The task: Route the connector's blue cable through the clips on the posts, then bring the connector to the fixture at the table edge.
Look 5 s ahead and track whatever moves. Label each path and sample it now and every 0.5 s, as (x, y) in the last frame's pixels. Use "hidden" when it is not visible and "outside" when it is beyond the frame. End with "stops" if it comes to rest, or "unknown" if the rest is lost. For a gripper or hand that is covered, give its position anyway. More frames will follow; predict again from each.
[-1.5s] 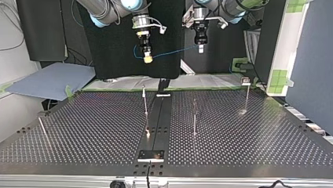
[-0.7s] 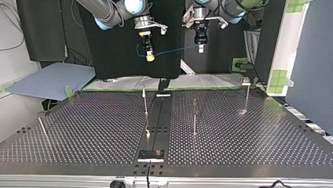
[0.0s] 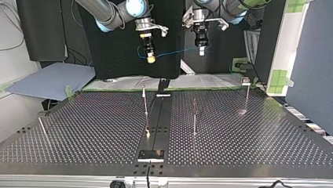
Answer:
blue cable with connector: (172, 52) (174, 59) (171, 70) (168, 81) (168, 88) (169, 89) (169, 93) (168, 96) (166, 97) (166, 103) (166, 103)
robot's left gripper: (202, 55) (207, 61) (212, 70) (216, 84) (217, 96) (215, 99) (212, 104) (212, 109) (211, 114) (214, 118) (217, 117)
robot's right gripper: (152, 59) (152, 66) (143, 75) (132, 88) (129, 92) (131, 95) (131, 97) (129, 99) (125, 100) (119, 103) (120, 102)

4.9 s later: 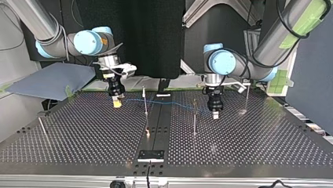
robot's left gripper: (216, 118) (216, 113) (212, 106) (204, 101) (203, 96) (202, 96) (206, 98) (203, 96) (202, 95) (192, 94) (185, 99)
robot's right gripper: (120, 103) (121, 102) (121, 101) (121, 101) (122, 101) (122, 101) (123, 101) (123, 101) (124, 100) stops

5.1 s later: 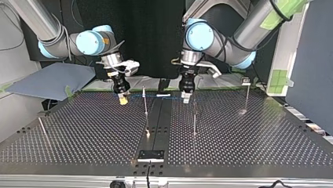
blue cable with connector: (168, 97) (168, 97) (168, 97) (168, 97) (168, 97) (167, 96) (166, 91) (164, 86) (162, 81) stops
robot's left gripper: (185, 100) (186, 104) (181, 104) (183, 105) (183, 104) (182, 103) (177, 97) (175, 92) (172, 87) (169, 84) (168, 84)
robot's right gripper: (126, 99) (126, 99) (126, 99) (127, 99) (127, 99) (127, 98) (124, 90) (121, 82) (116, 80) (118, 78) (115, 80)

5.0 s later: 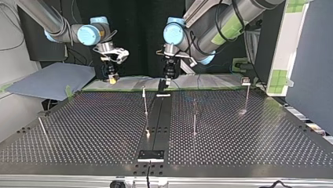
blue cable with connector: (162, 80) (161, 80) (160, 82) (159, 84) (159, 87) (159, 88) (160, 90) (160, 91) (160, 92) (160, 94) (160, 95)
robot's left gripper: (168, 84) (167, 83) (163, 82) (160, 84) (159, 89) (161, 91) (161, 92) (161, 92) (163, 93) (163, 98) (164, 100)
robot's right gripper: (115, 80) (110, 81) (107, 83) (105, 84) (104, 86) (102, 87) (102, 87) (103, 87) (103, 88) (102, 90) (99, 92)

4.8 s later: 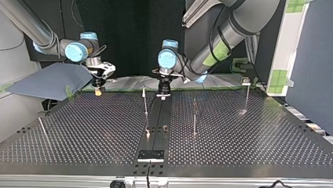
robot's left gripper: (163, 99) (165, 100) (161, 96) (155, 93) (154, 88) (152, 86) (150, 85) (150, 86) (149, 86) (147, 81) (149, 80)

